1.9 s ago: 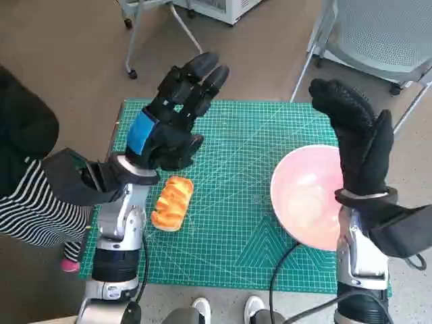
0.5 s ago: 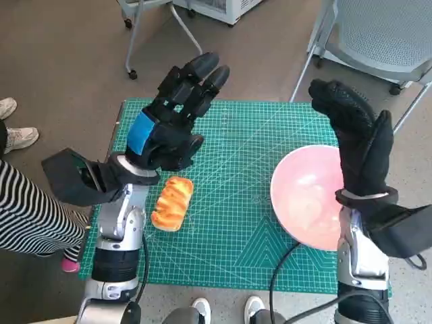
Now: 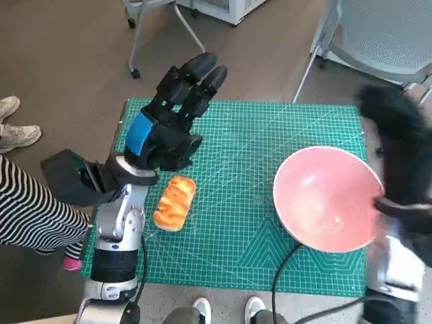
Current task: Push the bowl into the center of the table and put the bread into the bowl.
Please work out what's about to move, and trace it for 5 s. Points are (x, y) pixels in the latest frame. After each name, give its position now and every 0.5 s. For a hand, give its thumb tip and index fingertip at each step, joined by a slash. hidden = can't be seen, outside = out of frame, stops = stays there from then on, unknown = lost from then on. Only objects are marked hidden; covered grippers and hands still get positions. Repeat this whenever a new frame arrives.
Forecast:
pink bowl: (326, 197) (326, 197) (326, 197) (326, 197) (324, 196) (304, 185) (285, 174) (268, 165) (254, 164) (247, 166) (242, 167)
hand on the left: (200, 139)/(213, 57) (198, 140)/(212, 57) (197, 138)/(209, 58) (197, 139)/(208, 58) (191, 140)/(204, 58) (190, 142)/(203, 60) (189, 144)/(201, 62) (185, 144)/(196, 64) (182, 145)/(191, 64) stops
hand on the right: (424, 122)/(363, 91) outside outside (431, 177)/(409, 162) (416, 165)/(377, 151) (395, 149)/(358, 137) (374, 133)/(339, 124) (355, 118)/(321, 110) (337, 111)/(304, 105) (325, 113)/(293, 108) (333, 105)/(296, 98)

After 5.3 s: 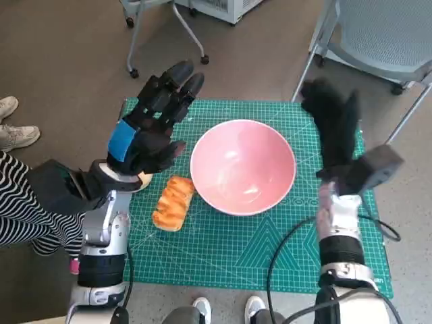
hand on the left: (184, 144)/(190, 64) (191, 144)/(201, 64) (195, 139)/(207, 52) (190, 137)/(203, 45) (166, 136)/(180, 46) (136, 134)/(153, 49) (115, 141)/(137, 65) (110, 165)/(142, 102) (117, 195)/(158, 149) (129, 213)/(179, 183) (142, 212)/(193, 193)
hand on the right: (355, 92)/(311, 81) (387, 96)/(319, 62) (385, 105)/(310, 72) (372, 103)/(300, 73) (364, 103)/(294, 75) (358, 103)/(289, 77) (354, 103)/(286, 79) (357, 104)/(289, 80) (364, 105)/(295, 81) (369, 106)/(299, 83) (372, 107)/(302, 83)

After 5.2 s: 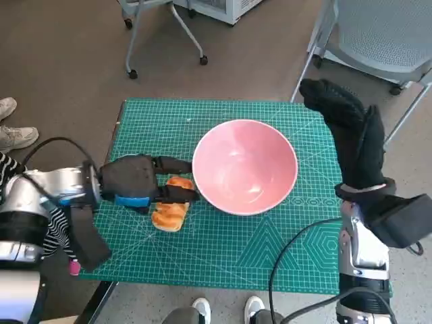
long bread roll: (172, 203) (172, 203) (172, 203) (172, 203) (170, 204) (168, 205) (167, 206) (161, 215) (157, 219) stops
hand on the left: (146, 211)/(198, 196) (147, 209)/(196, 198) (146, 206)/(192, 200) (146, 205)/(190, 202) (150, 204)/(186, 203) (151, 204)/(185, 203) (150, 204)/(183, 203) (147, 207)/(173, 207) (144, 196)/(162, 199) (141, 186)/(156, 188) (133, 191)/(160, 190)
hand on the right: (373, 107)/(303, 83) (377, 112)/(308, 87) (381, 117)/(312, 92) (385, 120)/(315, 94) (386, 120)/(315, 94) (385, 120)/(315, 94) (385, 121)/(315, 94) (384, 121)/(315, 95) (383, 122)/(315, 96) stops

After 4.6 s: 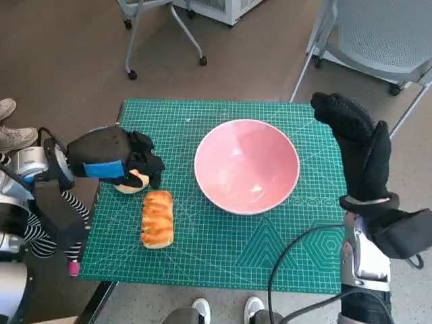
long bread roll: (157, 219) (157, 219) (157, 219) (157, 219) (157, 219) (157, 219) (157, 219) (157, 217) (161, 197) (189, 140) (250, 130)
hand on the left: (140, 184)/(155, 186) (131, 193)/(161, 190) (108, 213)/(173, 192) (114, 221)/(182, 202) (123, 225)/(190, 209) (131, 233)/(193, 219) (141, 230)/(186, 220) (142, 226)/(178, 223) (142, 204)/(183, 200) (167, 149)/(213, 136) (228, 143)/(278, 126)
hand on the right: (382, 123)/(315, 97) (381, 123)/(313, 97) (380, 123)/(313, 97) (381, 123)/(313, 97) (383, 123)/(315, 97) (384, 126)/(316, 99) (388, 128)/(320, 101) (389, 129)/(321, 101) (392, 129)/(322, 101) (402, 128)/(329, 99) (401, 129)/(328, 100)

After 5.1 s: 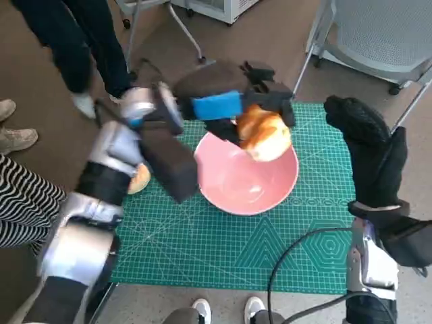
long bread roll: (262, 128) (263, 141) (259, 155) (238, 171) (237, 174) (243, 174) (235, 177) stops
hand on the left: (240, 142)/(291, 124) (243, 149)/(291, 137) (244, 156)/(292, 145) (234, 160)/(296, 127) (209, 163)/(265, 105) (158, 154)/(202, 84) (139, 161)/(175, 92) (134, 173)/(170, 111) (131, 182)/(165, 128) (126, 190)/(158, 143) (127, 198)/(154, 158)

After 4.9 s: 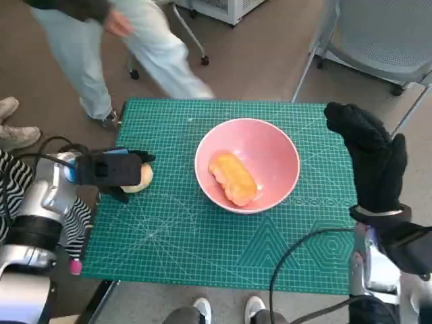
round bread bun: (134, 175) (134, 170) (138, 164) (153, 140) (213, 124) (258, 138) (269, 154) (259, 168) (256, 165) (254, 163) (254, 163)
hand on the left: (127, 200)/(155, 158) (130, 189)/(153, 157) (131, 181)/(157, 151) (143, 156)/(175, 128) (202, 143)/(239, 114) (244, 155)/(284, 131) (257, 167)/(297, 144) (252, 172)/(287, 142) (244, 150)/(273, 89) (236, 127)/(258, 36) (208, 122)/(218, 25)
hand on the right: (400, 136)/(329, 107) (399, 136)/(329, 107) (401, 135)/(330, 106) (403, 133)/(330, 104) (400, 131)/(327, 103) (403, 133)/(329, 104) (409, 135)/(333, 104) (417, 135)/(339, 102) (424, 127)/(341, 92) (431, 119)/(344, 82) (430, 99)/(337, 59)

